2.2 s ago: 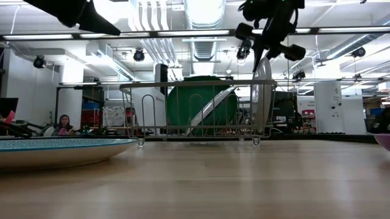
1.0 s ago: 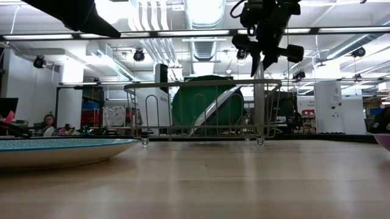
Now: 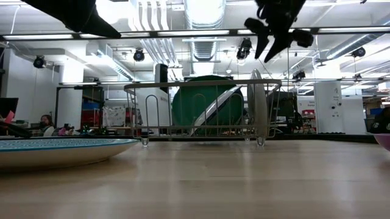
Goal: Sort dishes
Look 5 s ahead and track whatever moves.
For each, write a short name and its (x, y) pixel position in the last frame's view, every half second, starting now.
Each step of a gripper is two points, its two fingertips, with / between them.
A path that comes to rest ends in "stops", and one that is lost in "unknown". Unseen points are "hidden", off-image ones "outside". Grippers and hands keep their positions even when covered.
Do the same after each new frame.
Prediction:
blue patterned plate: (40, 151) (40, 151) (40, 151) (40, 151) (48, 154) (59, 155) (71, 154) (76, 141) (76, 141) (110, 109) (165, 55)
left gripper: (119, 37)/(120, 34) (116, 45)/(118, 41) (60, 83)/(63, 81) (33, 137)/(39, 136) (47, 147)/(56, 145) (63, 149)/(72, 147) (79, 149)/(89, 147) (78, 141)/(87, 139) (99, 124)/(105, 121) (103, 39)/(107, 35) (113, 12)/(117, 8)
right gripper: (256, 59)/(265, 62) (243, 15)/(246, 19) (229, 18)/(232, 22) (221, 66)/(224, 71) (184, 104)/(189, 109) (166, 119)/(179, 132) (158, 131)/(182, 154) (153, 123)/(165, 152) (143, 121)/(151, 132) (155, 71)/(161, 78) outside

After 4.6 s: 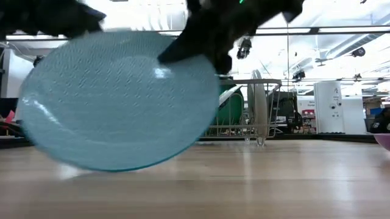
blue patterned plate: (119, 101) (176, 44) (222, 13) (249, 24) (262, 24) (262, 24) (263, 26) (263, 34) (263, 36) (260, 38) (237, 36)
wire dish rack: (203, 111) (203, 111) (203, 111) (203, 111) (203, 111) (203, 111) (203, 111) (203, 111) (210, 112) stops
left gripper: (102, 18)/(106, 15) (116, 10)/(119, 7) (144, 14)/(148, 10) (196, 35)/(198, 32) (224, 62)/(226, 59) (235, 79)/(238, 76) (233, 87)/(236, 84) (229, 88)/(232, 86) (227, 85)/(231, 83) (214, 67)/(217, 65) (189, 52)/(192, 50)
right gripper: (158, 59)/(165, 66) outside outside (253, 9)/(258, 10) (262, 4)/(266, 6) (262, 4)/(266, 6) (263, 5)/(266, 8) (264, 13)/(268, 15) (264, 15)/(268, 16) (262, 13)/(268, 15) (244, 9)/(249, 12)

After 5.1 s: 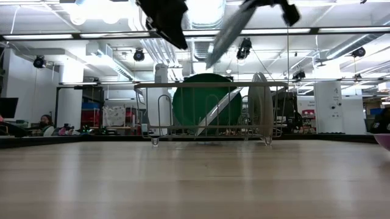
blue patterned plate: (231, 35) (207, 63) (197, 84) (194, 98) (190, 105) (187, 106) (184, 105) (182, 106) (180, 106) stops
left gripper: (184, 49)/(187, 47) (161, 31)/(165, 28) (149, 27)/(154, 24) (147, 29)/(152, 26) (147, 30)/(152, 27) (147, 33)/(151, 30) (146, 37)/(150, 35) (151, 38)/(154, 36) (157, 38)/(160, 36) (163, 38)/(165, 35) (165, 28)/(167, 26)
right gripper: (239, 8)/(244, 12) (214, 35)/(219, 38) (201, 59)/(207, 61) (195, 75)/(201, 76) (191, 81)/(197, 83) (187, 78)/(195, 82) (178, 69)/(192, 75) (198, 59)/(211, 65) (225, 48)/(234, 54) (253, 38)/(258, 42) outside

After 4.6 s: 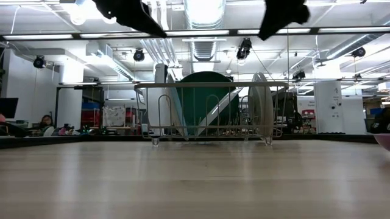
purple plate: (389, 142) (389, 142) (389, 142) (388, 139) (370, 120) (307, 28) (282, 15) (231, 9) (196, 55) (190, 90) (187, 100)
left gripper: (164, 38)/(166, 35) (165, 26)/(167, 23) (166, 14)/(168, 11) (168, 4)/(170, 1) outside (170, 4)/(172, 1) (174, 18)/(177, 14) (179, 13)/(181, 9) outside outside outside
right gripper: (258, 36)/(263, 40) outside outside outside outside outside outside outside (194, 29)/(197, 33) (189, 54)/(193, 58) (188, 52)/(192, 59)

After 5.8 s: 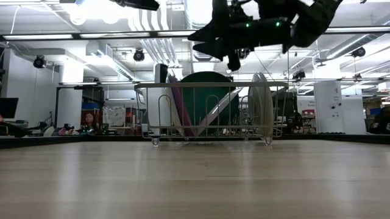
left gripper: (157, 10)/(159, 6) (163, 6)/(165, 3) outside (93, 16)/(97, 13) (92, 47)/(95, 44) (84, 66)/(86, 62) (77, 72)/(80, 68) (73, 79)/(77, 76) (71, 82)/(76, 79) stops
right gripper: (188, 38)/(193, 48) (188, 42)/(192, 44) (243, 0)/(247, 1) (300, 3)/(303, 5) (306, 8)/(309, 12) (306, 9)/(309, 14) stops

